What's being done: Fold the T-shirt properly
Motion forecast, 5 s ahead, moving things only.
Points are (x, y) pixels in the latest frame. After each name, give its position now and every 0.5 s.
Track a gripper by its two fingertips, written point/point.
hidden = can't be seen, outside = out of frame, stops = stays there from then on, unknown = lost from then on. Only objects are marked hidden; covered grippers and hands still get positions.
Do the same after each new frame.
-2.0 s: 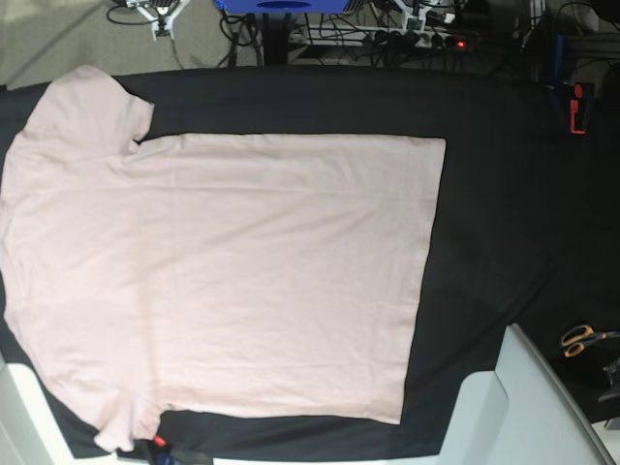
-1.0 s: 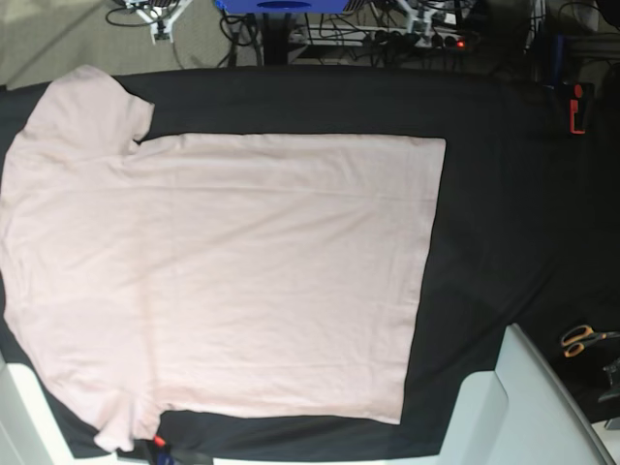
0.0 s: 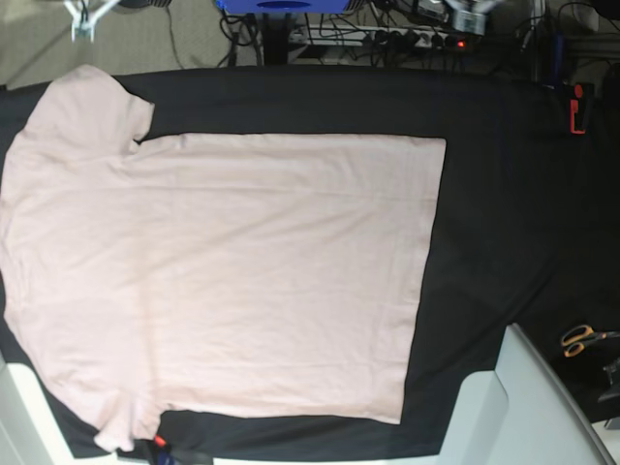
robot's left gripper: (456, 18)/(456, 18) (526, 117)/(526, 117) (561, 150)/(561, 150) (569, 132)/(569, 133) (562, 115)/(562, 115) (562, 116)/(562, 116) (531, 130)/(531, 130) (483, 150)/(467, 154) (459, 148)/(444, 153) (467, 140)/(451, 144) (471, 140)/(441, 147)
robot's right gripper: outside (68, 105)/(63, 103) (30, 121)/(11, 107) (55, 129)/(39, 114) (39, 119)/(21, 105) (49, 118)/(32, 103) (58, 110)/(58, 109) stops

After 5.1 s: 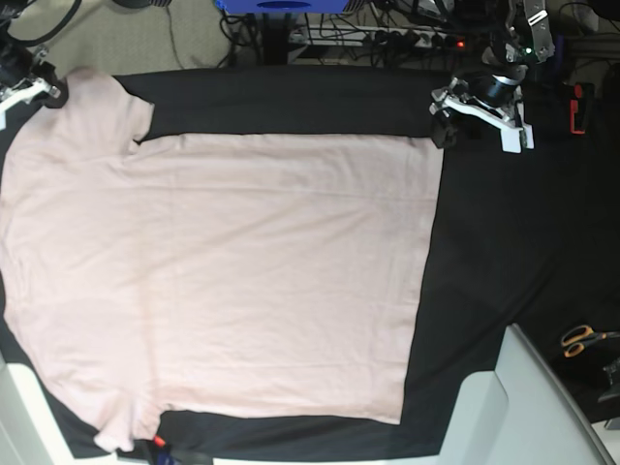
pale pink T-shirt: (201, 265) (201, 265) (201, 265) (201, 265) (201, 266) (201, 270) (202, 284) (203, 299) (202, 306) (201, 313) (202, 317)
robot's left gripper: (469, 138)/(439, 146) (450, 155)/(422, 164) (440, 158)/(412, 167) (423, 158)/(419, 159) (422, 156)/(421, 156) (432, 165)/(430, 165) (428, 206)/(427, 206) (435, 224)/(434, 224) (439, 237)/(438, 237) (439, 249)/(438, 249) (437, 255)/(435, 256)
robot's right gripper: (58, 109)/(57, 108) (58, 109)/(57, 108) (58, 109)/(58, 108) (58, 109)/(58, 108) (71, 111)/(71, 111) (53, 147)/(52, 147) (23, 203)/(22, 203) (27, 232)/(26, 231) (41, 259)/(40, 259) (44, 285)/(43, 285) (48, 310)/(47, 310)

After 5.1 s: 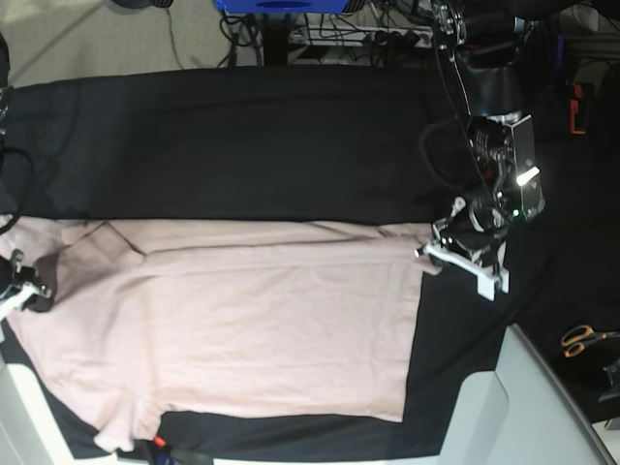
robot's left gripper: (437, 261)/(436, 261) (436, 268)/(435, 269) (435, 278)/(429, 280) (494, 262)/(450, 273) (491, 182)/(446, 186) (490, 180)/(445, 185) (474, 192)/(430, 207) (441, 220)/(406, 243) (428, 240)/(400, 263) (431, 237)/(415, 252) (419, 238)/(418, 239)
robot's right gripper: (47, 313)/(47, 312) (58, 316)/(57, 316) (59, 329)/(47, 325) outside (23, 242)/(20, 216) (15, 258)/(15, 231) (16, 245)/(16, 244) (21, 239)/(21, 238) stops

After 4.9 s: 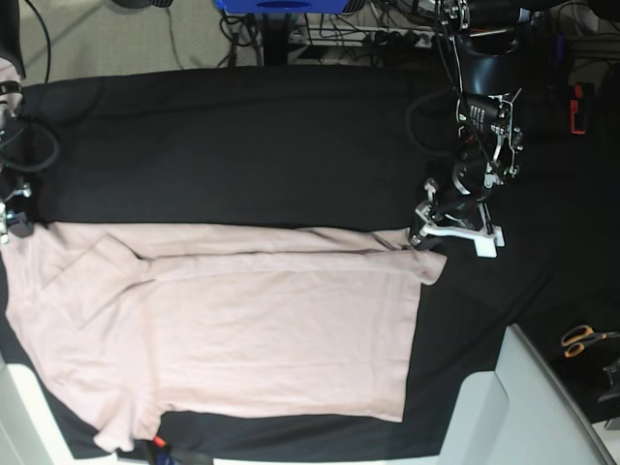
pale pink T-shirt: (202, 320) (206, 308) (216, 277) (227, 245) (230, 223) (229, 209) (228, 204) stops
robot's left gripper: (421, 239)/(418, 242) (427, 225)/(426, 225) (436, 190)/(435, 190) (473, 158)/(472, 158) (471, 123)/(470, 123) (470, 109)/(469, 109) (471, 109)/(469, 110) (487, 97)/(455, 106) (555, 102)/(515, 121) (459, 125)/(459, 125) (427, 117)/(427, 117)
robot's right gripper: (20, 237)/(20, 237) (4, 234)/(4, 233) (9, 207)/(8, 206) (13, 170)/(13, 169) (16, 136)/(16, 135) (10, 125)/(10, 124) (15, 119)/(14, 119) (12, 125)/(1, 107) outside outside outside

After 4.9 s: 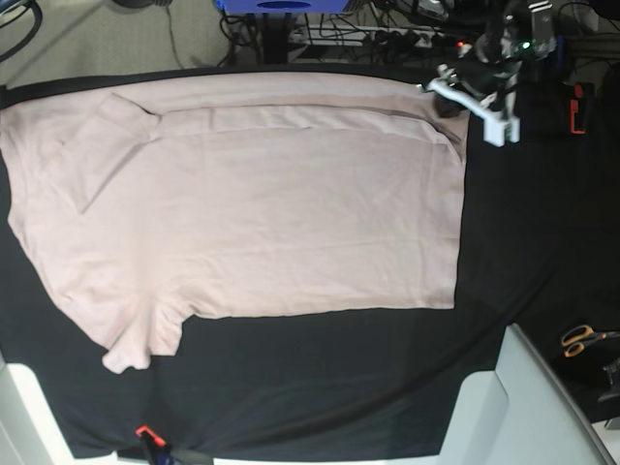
robot's left gripper: (441, 113)/(440, 113) (412, 132)/(412, 132) (403, 160)/(403, 160) (497, 163)/(497, 163) (555, 124)/(555, 125) (564, 117)/(564, 117) (561, 115)/(561, 115) (561, 117)/(561, 117) (536, 127)/(536, 127) (538, 129)/(538, 129) (543, 125)/(543, 125)
robot's right gripper: outside outside outside outside (28, 306)/(23, 303) (41, 266)/(17, 253) (37, 268)/(36, 268) (25, 259)/(25, 259) (28, 238)/(27, 238) (33, 219)/(30, 218) (52, 277)/(26, 269)

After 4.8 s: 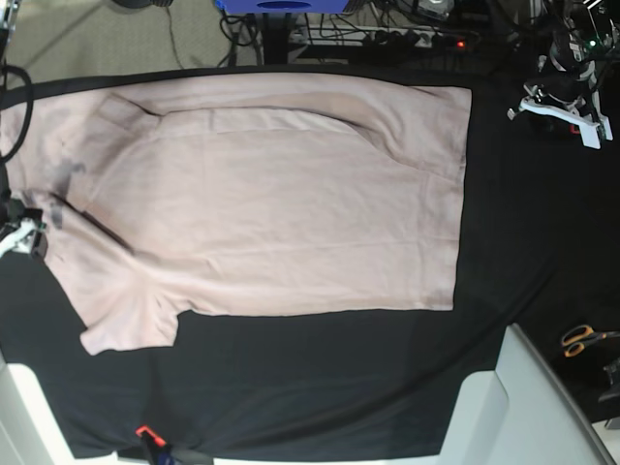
pale pink T-shirt: (231, 200) (231, 200) (231, 200) (231, 200) (231, 200) (231, 200) (231, 200) (231, 200) (231, 198) (229, 190) (226, 176)
robot's left gripper: (539, 129)/(539, 129) (546, 125)/(546, 125) (545, 127)/(545, 127) (546, 138)/(546, 138) (521, 236)/(489, 248) (477, 283)/(445, 297) (463, 289)/(431, 302) (436, 292)/(435, 292) (437, 295)/(436, 295) (452, 280)/(450, 280) (474, 257)/(473, 257)
robot's right gripper: (41, 260)/(15, 256) (64, 275)/(38, 266) (52, 265)/(52, 264) (54, 265)/(52, 265) (55, 265)/(54, 264) (53, 262)/(52, 262) (53, 262)/(51, 262) (53, 262)/(51, 262) (59, 268)/(58, 268) (40, 276)/(39, 276) (35, 252)/(34, 252)

